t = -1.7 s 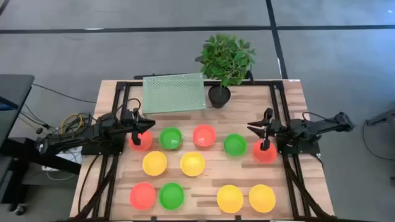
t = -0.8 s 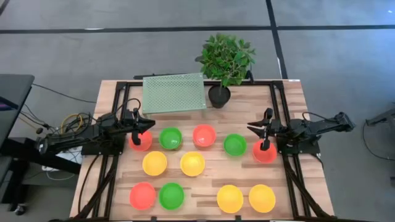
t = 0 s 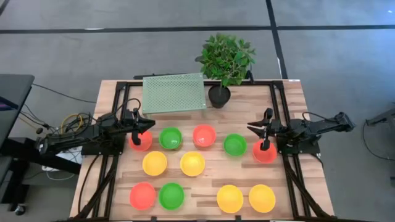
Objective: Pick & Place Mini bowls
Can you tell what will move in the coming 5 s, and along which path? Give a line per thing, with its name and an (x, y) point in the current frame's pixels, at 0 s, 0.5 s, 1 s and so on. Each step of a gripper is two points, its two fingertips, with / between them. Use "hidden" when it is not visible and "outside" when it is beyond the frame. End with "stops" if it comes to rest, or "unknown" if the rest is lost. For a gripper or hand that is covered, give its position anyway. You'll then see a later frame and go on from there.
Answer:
robot's left gripper: (155, 122)/(155, 124) (155, 122)/(155, 124) (155, 122)/(155, 123) (155, 122)/(155, 124) (155, 122)/(155, 123) (155, 122)/(155, 123) (155, 122)/(155, 123) (155, 119)/(155, 121) (150, 114)/(150, 116) (171, 123)/(171, 125) (175, 149)/(175, 151)
robot's right gripper: (247, 126)/(247, 124) (247, 126)/(247, 124) (247, 126)/(247, 124) (247, 126)/(247, 124) (247, 126)/(247, 124) (247, 126)/(247, 124) (247, 126)/(247, 124) (247, 126)/(247, 124) (247, 126)/(248, 123) (251, 121)/(252, 118) (254, 117)/(254, 114)

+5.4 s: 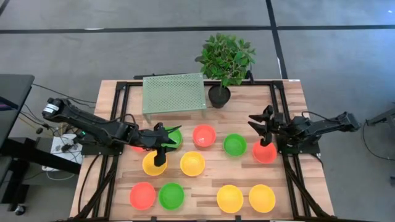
green mini bowl: (170, 138) (170, 138) (170, 138) (170, 138) (168, 137) (170, 137) (175, 134) (176, 123) (167, 105) (156, 92) (155, 90)
robot's left gripper: (176, 143)/(176, 149) (176, 149)/(177, 154) (176, 147)/(177, 152) (172, 144)/(174, 149) (170, 146)/(171, 149) (171, 147)/(172, 147) (178, 143)/(178, 143) (179, 137)/(179, 137) (173, 117)/(173, 117) (161, 98)/(161, 98) (161, 98)/(162, 100)

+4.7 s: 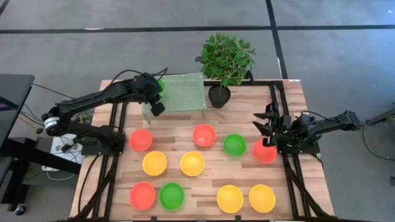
yellow mini bowl: (193, 163) (193, 163) (193, 163) (193, 163) (192, 163) (194, 159) (191, 154) (186, 149) (184, 142) (185, 135) (185, 128)
robot's left gripper: (161, 97)/(161, 98) (161, 94)/(163, 98) (173, 119)/(173, 124) (173, 137)/(173, 141) (174, 136)/(173, 140) (174, 136)/(174, 140) (175, 135)/(174, 140) (176, 135)/(175, 139) (176, 135)/(176, 139) (177, 134)/(177, 138) (178, 130)/(178, 133)
robot's right gripper: (253, 122)/(253, 115) (246, 125)/(246, 119) (219, 149)/(218, 142) (204, 170)/(201, 164) (200, 173)/(197, 168) (199, 169)/(199, 168) (193, 165)/(193, 165) (192, 160)/(191, 160) (192, 157)/(192, 156) (192, 153)/(192, 153) (190, 142)/(190, 142)

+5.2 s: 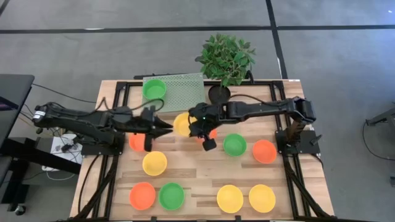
yellow mini bowl: (185, 125) (187, 112) (181, 93) (180, 91) stops
robot's left gripper: (173, 126)/(172, 129) (167, 123)/(167, 123) (167, 118)/(167, 118) (167, 117)/(167, 117) (169, 117)/(169, 117) (169, 117)/(169, 117) (169, 117)/(169, 117) (169, 120)/(169, 121) stops
robot's right gripper: (190, 136)/(190, 136) (190, 124)/(190, 124) (182, 105)/(182, 105) (180, 103)/(180, 103) (178, 98)/(178, 98) (177, 100)/(177, 98) (180, 107)/(179, 102) (217, 134)/(215, 129) (245, 152)/(246, 149) (260, 161)/(262, 159) (258, 161)/(260, 160)

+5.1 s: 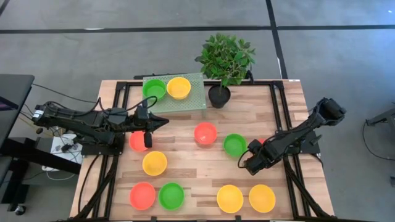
red mini bowl: (264, 150) (266, 152) (248, 146) (215, 116) (202, 96) (201, 90) stops
robot's left gripper: (169, 120)/(169, 121) (169, 120)/(169, 121) (169, 120)/(169, 121) (169, 120)/(169, 121) (170, 123)/(170, 123) (171, 122)/(171, 122) (171, 122)/(171, 122) (171, 121)/(171, 122) (171, 121)/(171, 122) (172, 123)/(172, 123) (173, 131)/(173, 131)
robot's right gripper: (258, 161)/(261, 159) (261, 160)/(262, 159) (245, 162)/(245, 161) (207, 126)/(207, 126) (203, 106)/(203, 106) (205, 97)/(205, 97) (199, 98)/(199, 98) (197, 99)/(198, 96) (194, 103)/(193, 98) (203, 114)/(203, 112) (220, 132)/(220, 132)

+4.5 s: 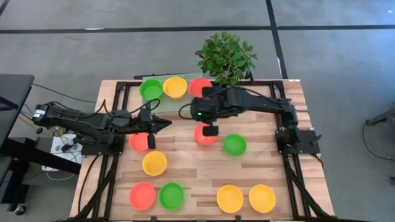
yellow mini bowl: (155, 163) (155, 163) (155, 163) (155, 163) (155, 163) (160, 156) (171, 136) (183, 116) (186, 100) (177, 88) (174, 85)
robot's left gripper: (172, 123)/(172, 123) (173, 131)/(173, 131) (184, 148)/(184, 149) (173, 171)/(174, 173) (162, 171)/(163, 173) (163, 168)/(163, 169) (177, 167)/(177, 167) (189, 132)/(189, 132) (182, 100)/(182, 100) (175, 91)/(175, 91) (175, 92)/(175, 93)
robot's right gripper: (203, 114)/(203, 112) (220, 132)/(220, 132) (220, 129)/(220, 129) (221, 133)/(221, 133) (221, 129)/(221, 129) stops

